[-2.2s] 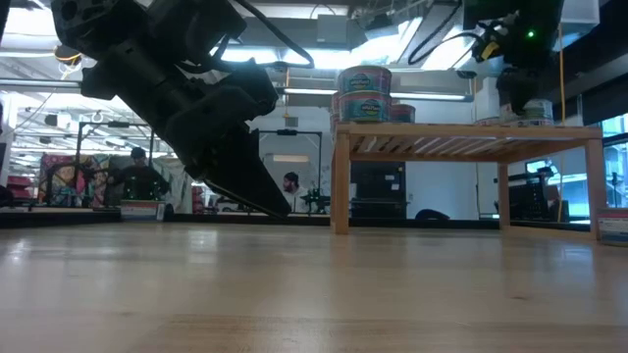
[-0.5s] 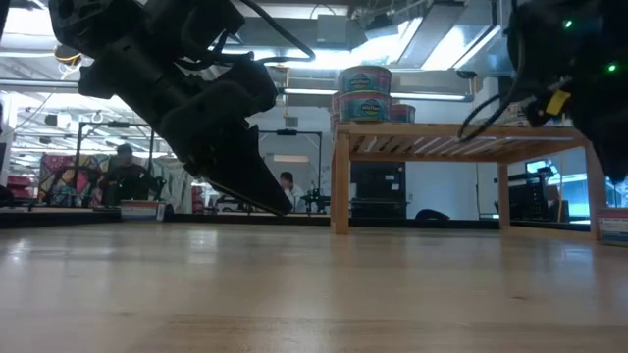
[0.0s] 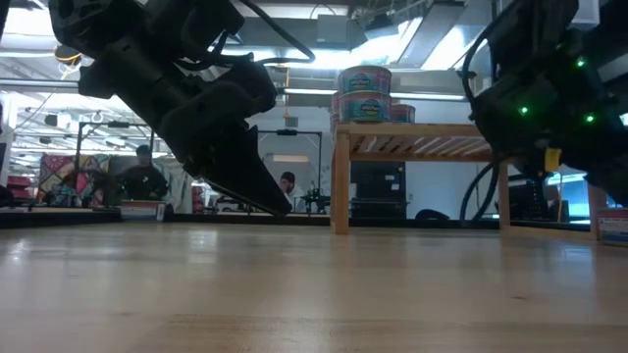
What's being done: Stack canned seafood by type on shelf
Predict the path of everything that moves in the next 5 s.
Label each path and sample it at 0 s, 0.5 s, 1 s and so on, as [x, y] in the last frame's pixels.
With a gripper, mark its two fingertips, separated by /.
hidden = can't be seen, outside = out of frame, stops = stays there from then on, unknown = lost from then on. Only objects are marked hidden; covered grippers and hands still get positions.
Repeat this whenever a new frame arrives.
blue and pink seafood can: [624, 227] [600, 227] [506, 227] [405, 226] [341, 226] [343, 226] [345, 226] [349, 226] [336, 220] [327, 214] [327, 212]
robot's left gripper: [284, 213]/[287, 211] [284, 212]/[288, 211] [284, 212]/[287, 211] [283, 212]/[286, 211] [285, 201]/[287, 196] [339, 151]/[341, 141] [341, 174]/[342, 172] [338, 196]/[337, 199] [317, 228]/[318, 227] [309, 223]/[312, 215] [310, 222]/[313, 214]
robot's right gripper: outside [598, 213]/[585, 207] [514, 224]/[504, 220] [411, 233]/[404, 227] [343, 159]/[339, 157] [410, 138]/[399, 137] [399, 145]/[376, 151] [395, 196]/[356, 180] [395, 203]/[356, 179] [379, 230]/[345, 175] [357, 244]/[330, 188]

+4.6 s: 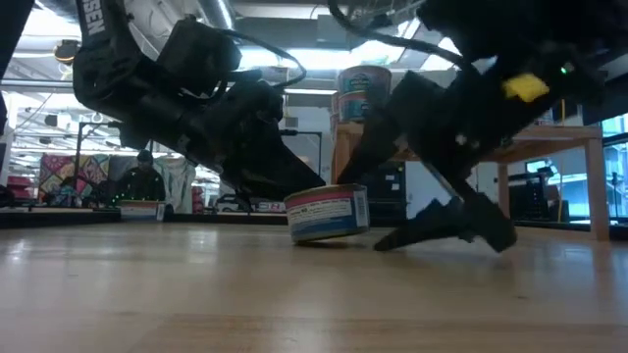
blue and pink seafood can: [327, 214] [327, 212] [328, 207] [392, 106] [414, 88] [425, 90] [419, 102] [411, 115] stops
robot's left gripper: [309, 223]/[313, 215] [310, 222]/[313, 213] [311, 209]/[315, 198] [276, 199]/[277, 190] [271, 203]/[273, 196] [274, 199]/[278, 193] [274, 198]/[278, 192] [274, 198]/[278, 192] [274, 198]/[278, 192] [260, 178]/[263, 172] [206, 168]/[215, 172]
robot's right gripper: [378, 245]/[343, 186] [356, 245]/[328, 190] [353, 231]/[339, 201] [409, 144]/[393, 118] [453, 33]/[450, 22] [437, 80]/[439, 70] [417, 120]/[419, 109] [414, 130]/[417, 111] [415, 123]/[419, 107] [445, 78]/[438, 77] [481, 129]/[457, 131]

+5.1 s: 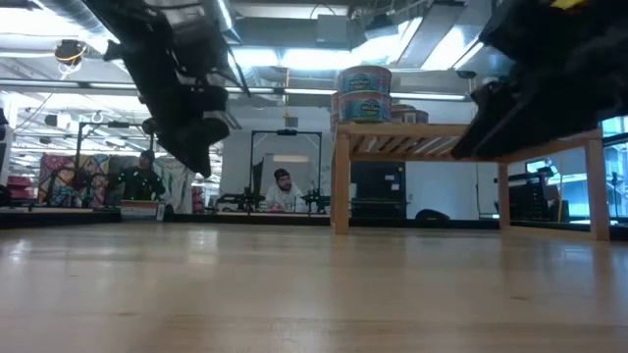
blue and pink seafood can: [142, 211] [142, 211] [142, 211] [161, 212] [205, 215] [265, 220] [325, 225] [347, 226] [353, 226] [356, 226] [363, 226]
robot's left gripper: [200, 171]/[209, 175] [173, 171]/[178, 174] [154, 195]/[154, 195] [163, 203]/[164, 203] [195, 204]/[195, 204] [244, 205]/[244, 205] [320, 218]/[320, 218] [363, 165]/[367, 163] [362, 164]/[361, 162] [344, 194]/[339, 198] [348, 202]/[344, 205]
robot's right gripper: [479, 152]/[456, 151] [457, 209]/[439, 198] [453, 211]/[435, 201] [453, 212]/[435, 201] [454, 213]/[436, 202] [455, 213]/[436, 203] [455, 213]/[437, 203] [451, 205]/[432, 197] [442, 166]/[412, 167] [440, 131]/[399, 139] [432, 135]/[398, 140]

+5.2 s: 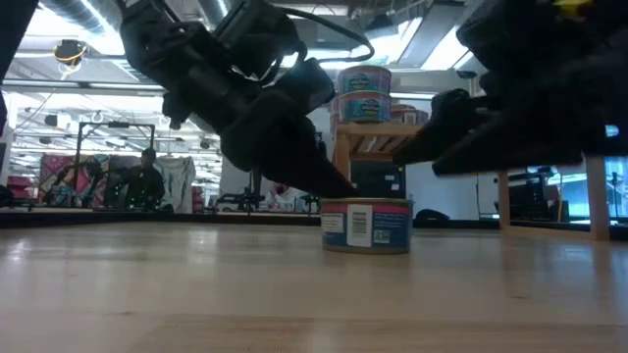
blue and pink seafood can: [366, 226] [379, 215] [383, 211] [386, 197] [409, 135] [433, 73] [437, 48] [414, 79] [403, 91] stops
robot's left gripper: [347, 224]/[343, 228] [358, 232]/[361, 228] [360, 229]/[366, 220] [362, 226]/[369, 216] [366, 192]/[372, 174] [342, 203]/[346, 193] [336, 203]/[340, 196] [327, 212]/[332, 208] [322, 218]/[325, 215] stops
robot's right gripper: [434, 162]/[397, 155] [429, 219]/[394, 174] [431, 246]/[390, 187] [396, 239]/[377, 199] [434, 192]/[413, 161] [458, 44]/[449, 32] [434, 43]/[439, 31] [400, 77]/[403, 66] [397, 101]/[399, 87] [399, 101]/[403, 82] [404, 103]/[407, 85]

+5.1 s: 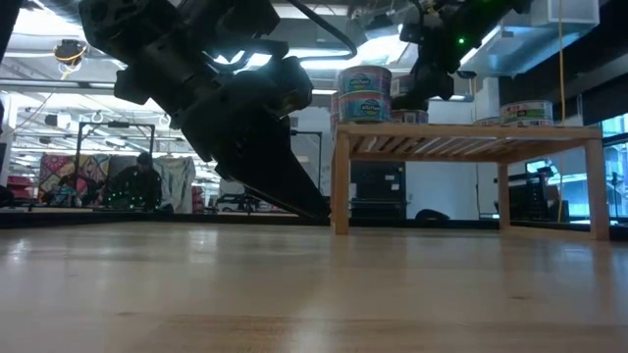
green and white seafood can: hidden hidden hidden hidden hidden hidden hidden hidden hidden [203, 234] [331, 232]
robot's left gripper: [322, 218]/[325, 215] [322, 218]/[325, 215] [322, 218]/[325, 215] [322, 218]/[325, 214] [329, 211]/[335, 206] [290, 196]/[264, 193] outside outside outside [116, 218]/[116, 218] [340, 213]/[340, 213]
robot's right gripper: [404, 103]/[407, 85] [404, 105]/[405, 88] [408, 104]/[408, 88] [411, 99]/[413, 81] [494, 39]/[462, 55] [524, 102]/[482, 123] [488, 131]/[468, 133] [502, 148]/[474, 146] [501, 147]/[474, 146] [500, 148]/[472, 145] [489, 146]/[469, 140]

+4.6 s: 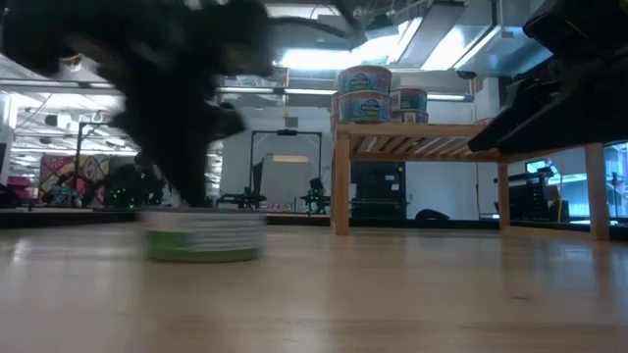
green and white seafood can: [203, 234] [363, 231] [364, 231] [366, 231] [365, 229] [356, 223] [355, 218] [359, 209] [422, 105] [469, 43] [469, 81]
robot's left gripper: [188, 213]/[188, 213] [366, 206]/[366, 206] [379, 143]/[379, 138] [368, 203]/[364, 203] [347, 229]/[346, 229] [334, 233]/[337, 225] [335, 231]/[340, 218] [338, 225]/[345, 209] [322, 235]/[329, 221] stops
robot's right gripper: [501, 149]/[473, 145] [489, 146]/[468, 139] [485, 142]/[466, 136] [484, 131]/[464, 130] [463, 164]/[435, 150] [409, 228]/[381, 179] [385, 246]/[361, 201] [371, 231]/[361, 210] [457, 126]/[440, 111] [471, 20]/[468, 14] [470, 82]/[472, 75]

